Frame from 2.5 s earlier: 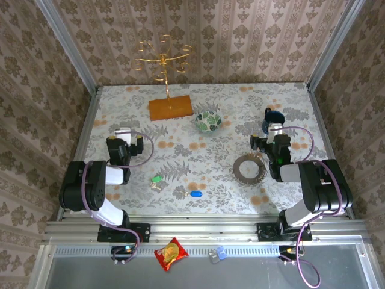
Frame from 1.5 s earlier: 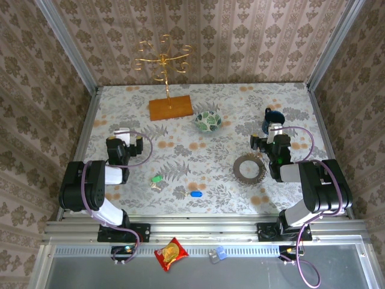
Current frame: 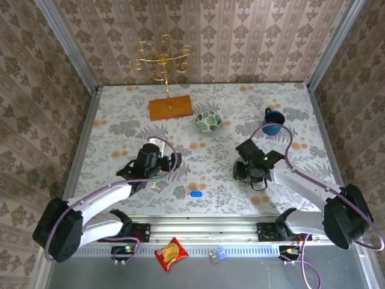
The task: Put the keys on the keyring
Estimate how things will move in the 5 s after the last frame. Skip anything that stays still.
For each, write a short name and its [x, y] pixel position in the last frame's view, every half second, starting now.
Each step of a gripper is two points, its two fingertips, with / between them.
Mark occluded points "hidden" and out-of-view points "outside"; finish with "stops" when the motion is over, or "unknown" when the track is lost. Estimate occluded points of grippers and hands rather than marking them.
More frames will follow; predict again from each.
metal keyring disc: [249, 169] [249, 169] [250, 169] [248, 167] [239, 161] [223, 151] [213, 151] [203, 156] [203, 159] stops
robot's left gripper: [160, 151]/[178, 154] [178, 149]/[195, 153] [177, 149]/[195, 152] [177, 149]/[194, 152] [171, 142]/[189, 146] [162, 134]/[178, 141] [183, 143]/[189, 154] [194, 151]/[200, 163] [195, 149]/[200, 159] [196, 150]/[201, 160] [198, 148]/[201, 155]
robot's right gripper: [238, 174]/[246, 175] [233, 168]/[241, 170] [232, 169]/[237, 170] [234, 169]/[234, 169] [226, 163]/[226, 163] [208, 156]/[209, 156] [203, 154]/[204, 154] [203, 150]/[203, 150] stops

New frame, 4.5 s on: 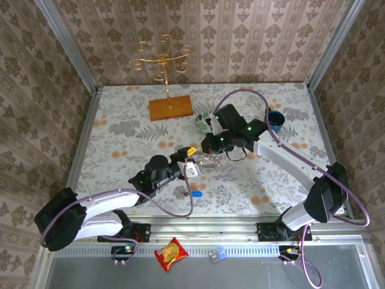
metal keyring disc: [203, 160] [203, 159] [203, 158] [201, 156] [200, 152] [192, 148] [186, 148] [180, 151] [174, 154] [178, 160] [182, 166]
robot's left gripper: [196, 150]/[201, 160] [198, 148]/[201, 155] [201, 152]/[201, 152] [201, 148]/[201, 148] [199, 143]/[199, 143] [192, 136]/[192, 136] [185, 138]/[185, 138] [182, 149]/[182, 148] [182, 150]/[182, 150] [183, 153]/[183, 153] [183, 154]/[184, 153]
robot's right gripper: [203, 149]/[203, 149] [203, 149]/[203, 149] [203, 149]/[203, 149] [205, 147]/[205, 147] [204, 144]/[205, 144] [209, 138]/[214, 137] [201, 155]/[205, 150] [196, 155]/[200, 151] [191, 163]/[194, 157] [185, 159]/[187, 155] [185, 157]/[187, 153]

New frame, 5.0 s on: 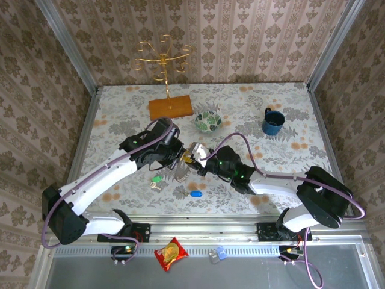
metal keyring disc: [182, 166] [182, 166] [185, 167] [184, 169] [182, 171] [182, 175] [182, 176] [181, 176] [181, 176] [173, 170] [163, 162]
robot's left gripper: [183, 154]/[184, 153] [183, 154]/[183, 154] [168, 151]/[176, 140] [163, 147]/[174, 155] [177, 157]/[180, 166] [178, 159]/[179, 165] [179, 164]/[180, 169] [181, 166]/[181, 169] [181, 163]/[181, 164] [169, 150]/[170, 151] [158, 142]/[158, 142]
robot's right gripper: [185, 157]/[187, 153] [184, 156]/[185, 156] [186, 160]/[186, 159] [185, 162]/[185, 161] [185, 165]/[185, 165] [184, 167]/[185, 167] [184, 168]/[184, 167] [184, 168]/[184, 168] [185, 170]/[190, 157] [200, 164]/[212, 152] [205, 174]/[215, 167]

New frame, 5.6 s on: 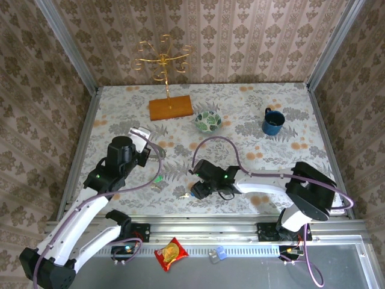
metal keyring disc: [150, 154] [149, 154] [149, 154] [150, 154] [150, 154] [151, 154] [159, 157] [170, 162] [173, 165] stops
key with blue tag: [193, 194] [194, 193] [195, 193] hidden hidden hidden [208, 189] stops
robot's left gripper: [143, 140]/[143, 141] [141, 140]/[142, 141] [143, 140]/[143, 140] [144, 140]/[144, 140] [143, 140]/[144, 140] [143, 141]/[144, 141] [152, 143]/[152, 143] [168, 151]/[168, 151] [169, 156]/[170, 156] stops
robot's right gripper: [196, 190]/[205, 181] [195, 188]/[203, 181] [207, 184]/[213, 179] [199, 189]/[208, 182] [189, 192]/[197, 185] [191, 188]/[196, 183] [212, 180]/[217, 177] [209, 174]/[219, 167] [213, 172]/[219, 160] [206, 180]/[211, 173] [208, 184]/[216, 182]

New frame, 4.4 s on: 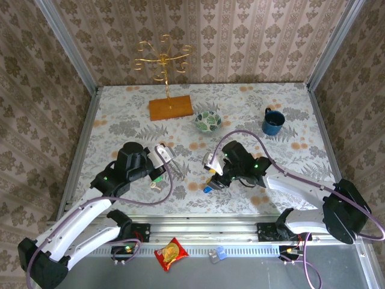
metal keyring disc: [174, 166] [175, 167] [175, 167] [175, 167] [176, 167] [178, 170] [181, 175] [184, 177] stops
key with blue tag: [209, 188] [209, 188] [209, 188] [209, 188] [209, 189] hidden hidden [194, 179] [190, 176] stops
robot's left gripper: [169, 155]/[169, 156] [169, 156]/[170, 157] [170, 156]/[170, 156] [171, 156]/[171, 156] [171, 156]/[171, 157] [171, 157]/[171, 157] [178, 165]/[178, 165] [183, 168]/[183, 169] stops
robot's right gripper: [207, 182]/[210, 172] [207, 183]/[215, 180] [211, 185]/[217, 183] [213, 185]/[216, 184] [212, 184]/[214, 183] [212, 182]/[212, 182] [203, 175]/[203, 174] [193, 176]/[194, 175] [189, 173]/[189, 172] [189, 169]/[189, 169] [189, 169]/[189, 169]

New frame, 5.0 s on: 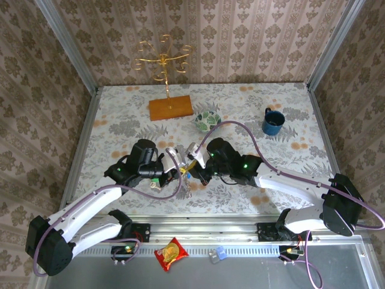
robot's right gripper: [189, 169]/[189, 169] [189, 168]/[189, 168] [188, 168]/[188, 168] [186, 168]/[187, 167] [193, 170]/[199, 162] [188, 174]/[191, 167] [188, 170]/[189, 170] [187, 173]/[187, 172] [187, 173]/[189, 166] stops

